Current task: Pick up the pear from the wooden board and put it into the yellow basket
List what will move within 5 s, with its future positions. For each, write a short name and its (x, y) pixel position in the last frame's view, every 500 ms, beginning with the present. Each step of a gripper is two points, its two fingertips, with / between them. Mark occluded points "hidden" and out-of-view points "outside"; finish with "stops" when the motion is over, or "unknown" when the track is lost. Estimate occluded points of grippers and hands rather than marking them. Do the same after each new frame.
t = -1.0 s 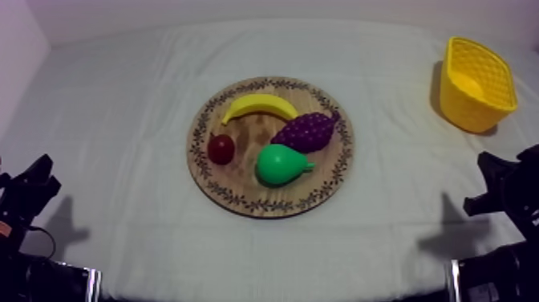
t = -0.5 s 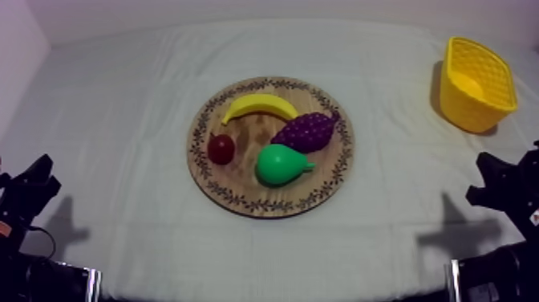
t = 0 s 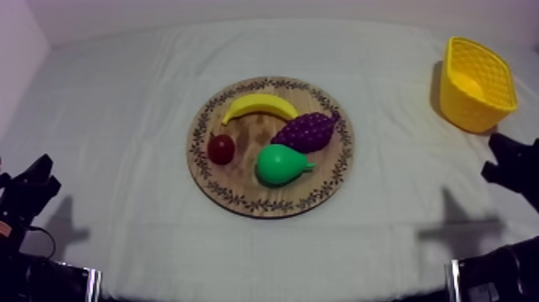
green pear: (282, 164) (282, 164) (282, 164) (282, 164) (282, 164) (282, 164) (282, 164) (282, 164) (281, 166) (283, 153) (320, 61)
robot's right gripper: (494, 129)/(494, 129) (507, 61)/(507, 61) (449, 45)/(449, 44) (396, 77)/(397, 75) (346, 99)/(347, 94) (323, 132)/(332, 87) (308, 146)/(317, 95) (288, 174)/(295, 126) (270, 177)/(279, 136) (273, 172)/(279, 142) (298, 92)/(309, 65)

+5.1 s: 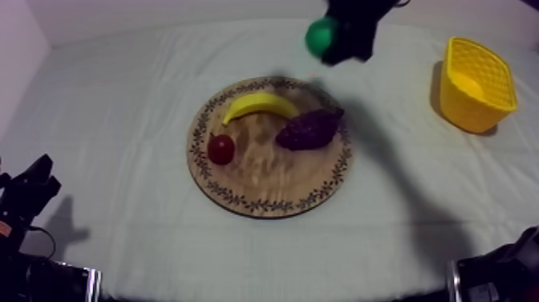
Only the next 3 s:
green pear: (329, 39) (383, 36) (437, 33) (490, 30) (482, 77) (478, 90) (474, 94)
robot's right gripper: (313, 65)/(327, 41) outside (457, 2)/(483, 7) (464, 24)/(492, 31) (473, 22)/(506, 30) (490, 42)/(504, 44) (493, 127)/(494, 127)

